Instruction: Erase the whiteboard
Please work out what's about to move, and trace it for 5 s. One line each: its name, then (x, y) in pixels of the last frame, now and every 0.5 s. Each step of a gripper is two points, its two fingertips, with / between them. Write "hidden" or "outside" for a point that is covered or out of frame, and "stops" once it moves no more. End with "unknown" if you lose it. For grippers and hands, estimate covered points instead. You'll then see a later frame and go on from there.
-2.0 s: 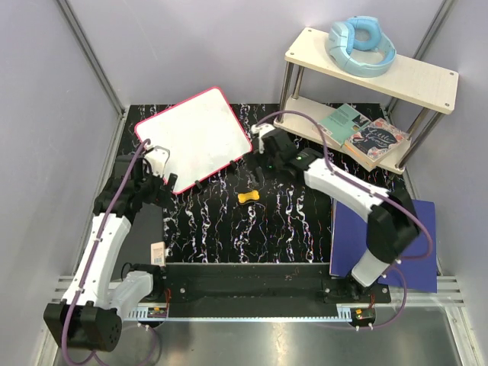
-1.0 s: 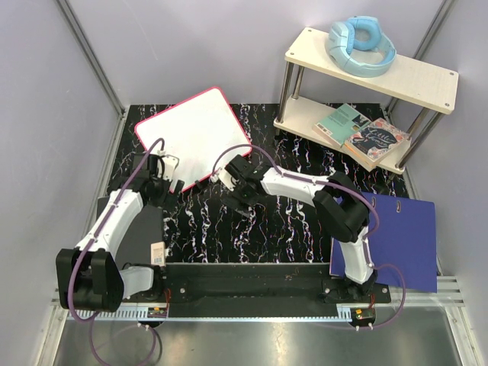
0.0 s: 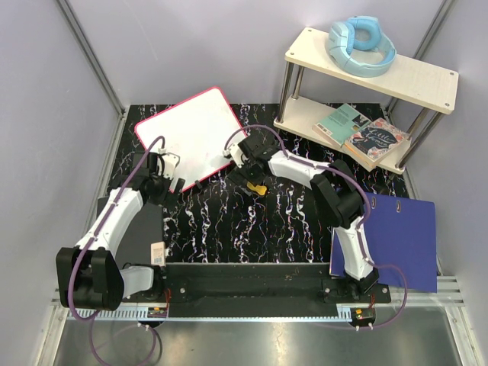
yellow bone-shaped eraser: (256, 188) (255, 191) (254, 191) (248, 180) (230, 154) (225, 141) (230, 135) (226, 141) (198, 155) hidden hidden
robot's left gripper: (150, 194)/(174, 203) (151, 195)/(174, 204) (151, 194)/(174, 203) (132, 182)/(155, 180) (141, 176)/(153, 169) (155, 167)/(162, 162) (169, 156)/(169, 156) stops
robot's right gripper: (246, 192)/(259, 175) (249, 199)/(258, 187) (254, 194)/(258, 190) (252, 187)/(256, 184) (229, 159)/(234, 157) (221, 141)/(225, 141) (230, 135)/(235, 135) (232, 142)/(237, 141) (209, 148)/(213, 145) (182, 177)/(186, 173) (194, 167)/(198, 164)

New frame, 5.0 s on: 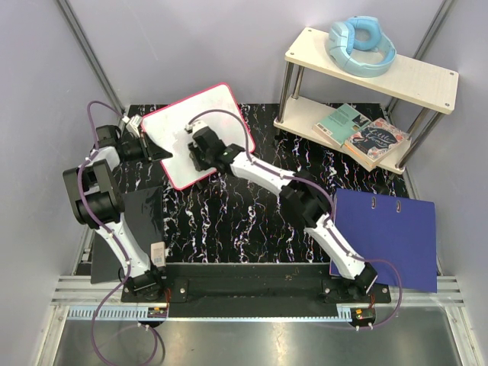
robot's left gripper: (171, 155)/(171, 155) (172, 156)/(172, 155) (171, 156)/(171, 156) (171, 157)/(171, 156) (171, 157)/(172, 157) (171, 157)/(172, 157) (171, 158)/(171, 158) (174, 156)/(175, 156) (171, 160)/(172, 160) (167, 168)/(168, 168) (164, 169)/(165, 169)
robot's right gripper: (198, 163)/(203, 160) (250, 135)/(255, 134) (254, 136)/(260, 135) (245, 128)/(250, 127) (229, 120)/(234, 118) (212, 129)/(216, 127) (176, 158)/(180, 154) (186, 150)/(190, 147) (219, 133)/(224, 131) (220, 135)/(225, 133) (214, 146)/(219, 143)

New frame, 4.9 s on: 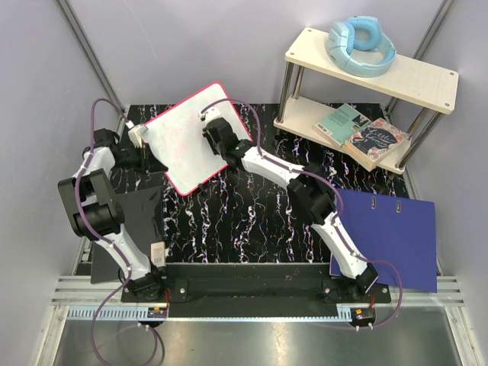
robot's left gripper: (165, 168)/(166, 168) (157, 166)/(160, 166) (151, 157)/(158, 155) (157, 150)/(158, 150) (160, 148)/(160, 148) (164, 155)/(164, 155) (163, 157)/(163, 157) (163, 156)/(163, 156) (164, 157)/(164, 157) (165, 160)/(165, 160) (165, 161)/(165, 161)
robot's right gripper: (215, 142)/(219, 139) (213, 157)/(218, 154) (213, 158)/(218, 155) (214, 159)/(219, 157) (216, 157)/(220, 154) (214, 127)/(219, 125) (190, 140)/(195, 137) (179, 160)/(183, 157) (203, 132)/(208, 130) (228, 127)/(233, 125) (183, 155)/(187, 151)

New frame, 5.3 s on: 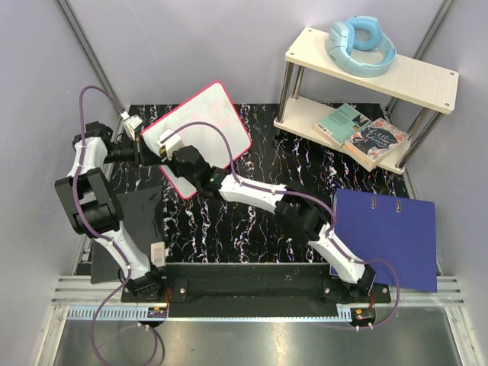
yellow bone-shaped eraser: (168, 156) (178, 128) (183, 129) (183, 127) (190, 118) hidden hidden (193, 122) hidden hidden (207, 112)
robot's right gripper: (169, 158)/(174, 154) (174, 119)/(179, 116) (195, 123)/(200, 121) (159, 149)/(163, 145) (191, 118)/(196, 116) (190, 146)/(195, 143) (178, 170)/(182, 167) (199, 122)/(204, 120) (181, 160)/(185, 156) (178, 161)/(183, 158) (208, 110)/(213, 109)

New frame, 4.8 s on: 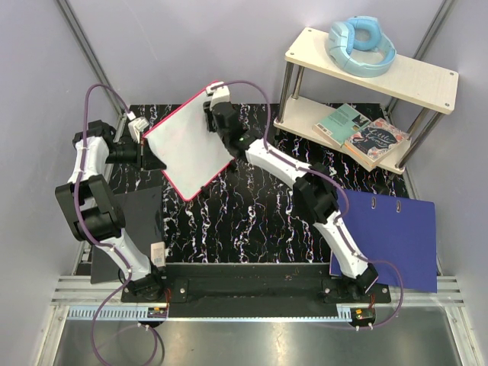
yellow bone-shaped eraser: (210, 114) (202, 111) (177, 123) (214, 101) (205, 108) (186, 113) (196, 107) (218, 100) (198, 108) (214, 101) (223, 121)
robot's right gripper: (208, 115)/(213, 113) (200, 113)/(205, 111) (176, 126)/(181, 123) (213, 102)/(218, 101) (202, 113)/(207, 111) (179, 120)/(184, 118) (208, 102)/(212, 101) (217, 102)/(221, 101) (195, 113)/(200, 111) (214, 104)/(219, 103) (229, 136)/(233, 134)

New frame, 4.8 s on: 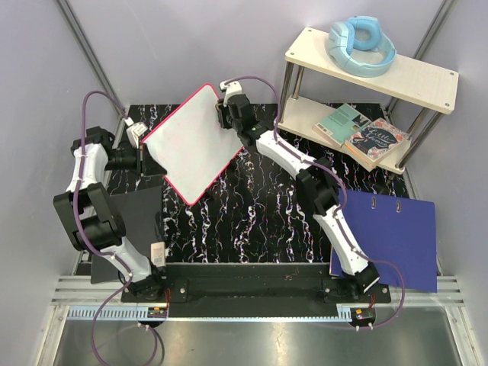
yellow bone-shaped eraser: (221, 111) (225, 134) (202, 125) (202, 116) (213, 113) (223, 122) (211, 106) (206, 104) (214, 112) (223, 118) (230, 125)
robot's right gripper: (220, 116)/(224, 115) (225, 141)/(229, 139) (204, 132)/(208, 129) (194, 120)/(198, 118) (211, 117)/(216, 117) (224, 130)/(228, 131) (210, 115)/(214, 116) (198, 105)/(202, 106) (212, 116)/(215, 117) (219, 121)/(223, 123) (224, 125)/(227, 128)

